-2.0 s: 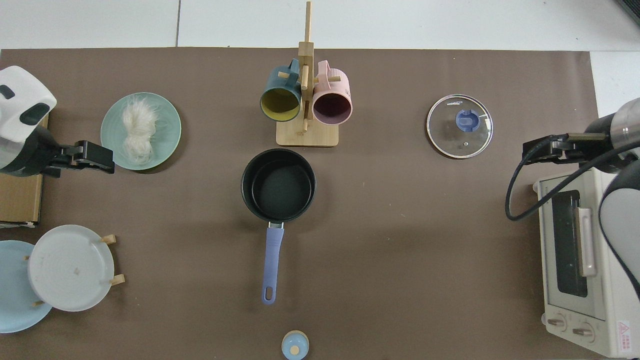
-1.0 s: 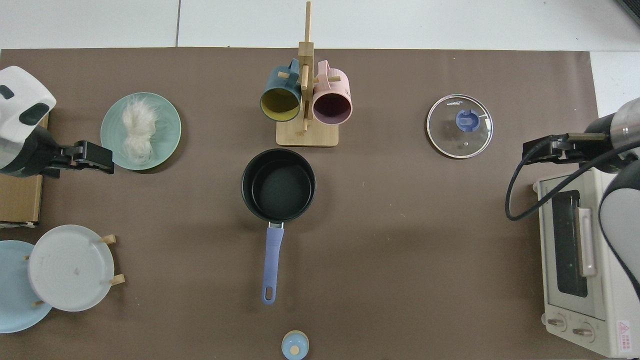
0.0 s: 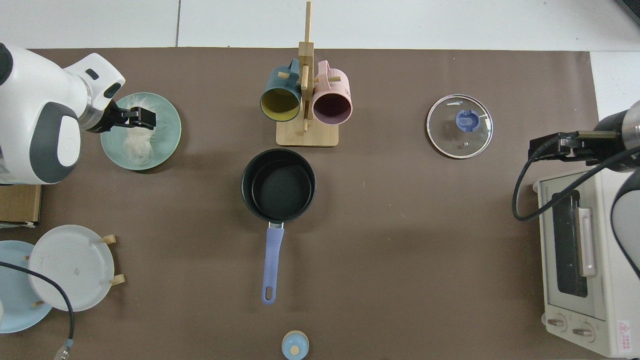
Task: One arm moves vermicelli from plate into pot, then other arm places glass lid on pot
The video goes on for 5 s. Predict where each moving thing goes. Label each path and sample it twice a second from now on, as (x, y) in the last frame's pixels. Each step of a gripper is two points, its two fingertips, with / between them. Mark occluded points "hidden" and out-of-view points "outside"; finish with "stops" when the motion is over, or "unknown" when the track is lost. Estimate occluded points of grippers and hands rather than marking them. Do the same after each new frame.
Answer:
white vermicelli bundle: (139, 130) (139, 130) (139, 130) (139, 132) (155, 139) (201, 155) (266, 192) (285, 201) (287, 196) stops
glass lid with blue knob: (459, 126) (459, 126) (459, 126) (459, 126) (459, 126) (459, 126) (459, 126) (459, 126) (459, 126) (452, 124) (391, 155)
robot's left gripper: (150, 125)/(109, 126) (161, 124)/(124, 124) (157, 123)/(119, 122) (156, 122)/(129, 125) (154, 120)/(138, 124) (214, 135)/(197, 141) (273, 171)/(257, 175) (292, 183)/(277, 186) (298, 183)/(275, 188) (233, 150)/(190, 159) (132, 155)/(80, 160)
robot's right gripper: (588, 159)/(534, 156) (580, 138)/(525, 136) (527, 106)/(481, 106) (492, 100)/(453, 100) (488, 102)/(451, 103) (480, 114)/(445, 115) (479, 116)/(451, 116) (482, 117)/(448, 118) (476, 119)/(452, 120) (474, 115)/(446, 117) (417, 150)/(385, 148)

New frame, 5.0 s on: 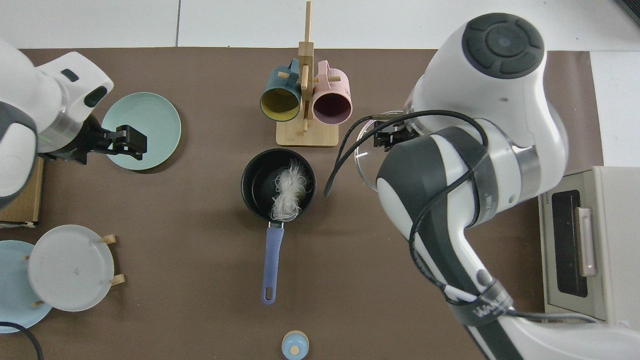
glass lid with blue knob: (396, 154) (302, 181) hidden hidden hidden hidden hidden hidden (277, 184) stops
robot's left gripper: (138, 155)/(86, 159) (95, 165)/(42, 167) (94, 178)/(43, 181) (90, 177)/(38, 180) (96, 177)/(44, 179) stops
robot's right gripper: (421, 147)/(389, 146) (352, 178)/(320, 174) (308, 180)/(280, 176) (296, 179)/(269, 176) (292, 179)/(265, 176) (291, 179)/(264, 176) (293, 180)/(264, 177) (297, 180)/(258, 175) (311, 172)/(266, 165) (393, 165)/(340, 159) (464, 153)/(411, 151)

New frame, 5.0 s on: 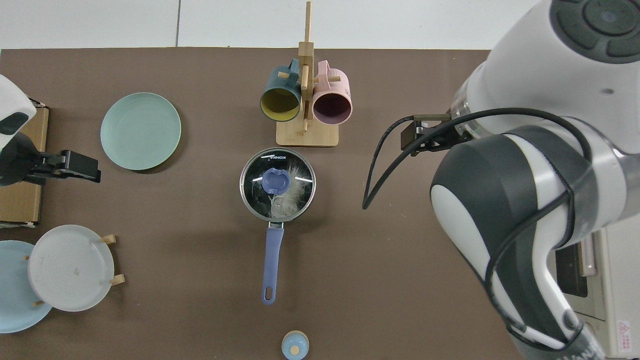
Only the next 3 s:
robot's right gripper: (470, 152)/(418, 150) (499, 179)/(453, 175) (529, 183)/(483, 177) (537, 180)/(490, 174) (577, 183)/(528, 179) (595, 184)/(545, 180) (595, 180)/(544, 178)

